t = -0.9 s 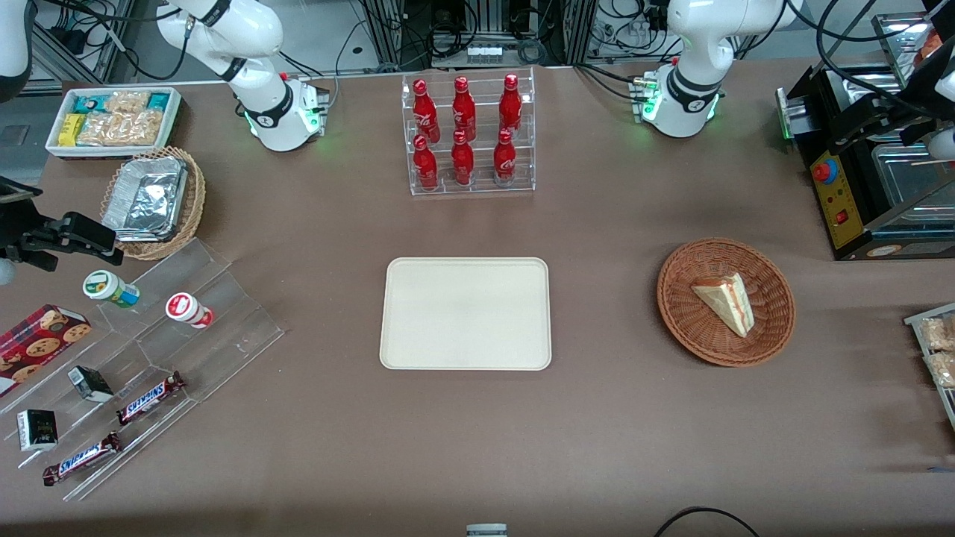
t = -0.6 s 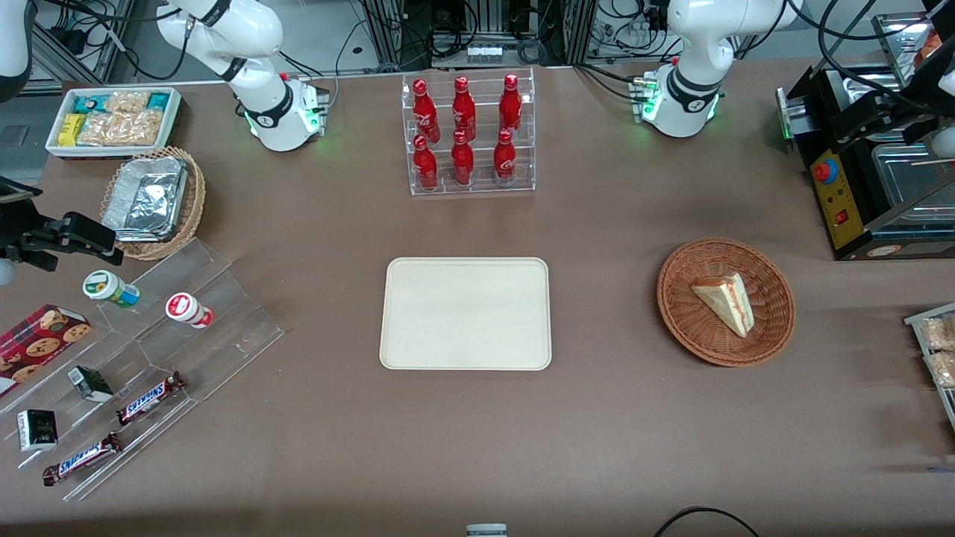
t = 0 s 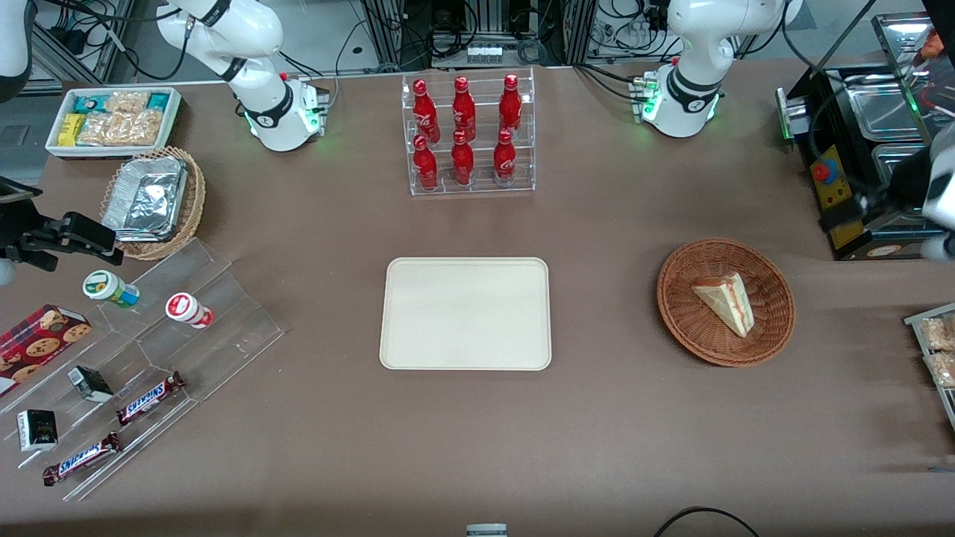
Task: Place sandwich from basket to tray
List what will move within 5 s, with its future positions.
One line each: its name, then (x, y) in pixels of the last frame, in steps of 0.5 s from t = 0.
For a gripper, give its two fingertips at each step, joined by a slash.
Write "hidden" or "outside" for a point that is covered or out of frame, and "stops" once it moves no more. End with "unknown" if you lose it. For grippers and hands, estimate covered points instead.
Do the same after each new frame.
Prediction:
triangular sandwich: (727, 303) (727, 303) (727, 303) (727, 303) (727, 303) (727, 303) (731, 294) (697, 286) (636, 291) (574, 298) (531, 310)
gripper: (825, 224)/(882, 207) (806, 287)/(847, 258) (759, 313)/(785, 280) (732, 314)/(751, 282) (717, 312)/(741, 282) (721, 306)/(734, 289) (728, 289)/(736, 280) (696, 276)/(707, 268) (613, 267)/(621, 263) (561, 282)/(568, 280) (527, 295)/(534, 293)

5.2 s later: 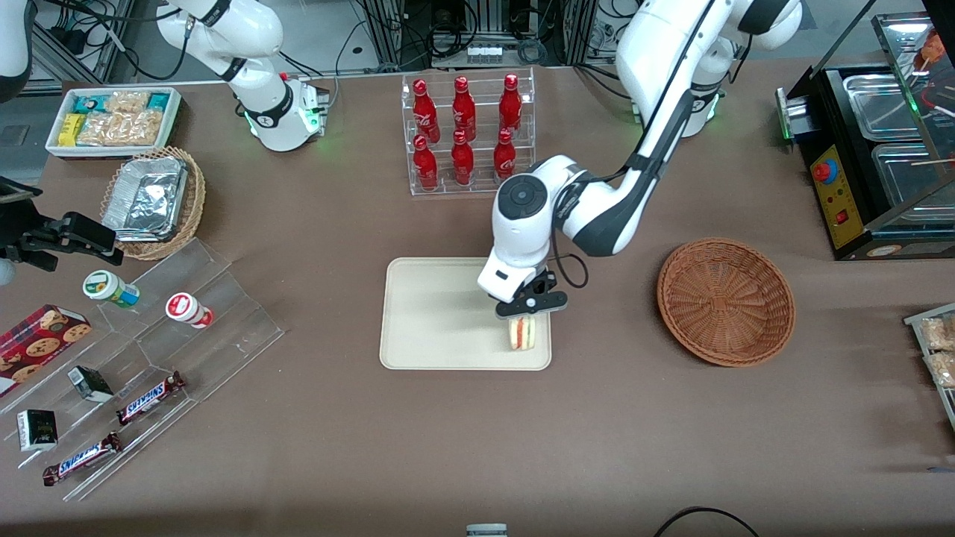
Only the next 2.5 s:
gripper: (517, 305)/(524, 304) (510, 308)/(517, 307) (507, 312)/(519, 310) (488, 315)/(528, 308) (558, 296)/(606, 279) (687, 245)/(745, 226)

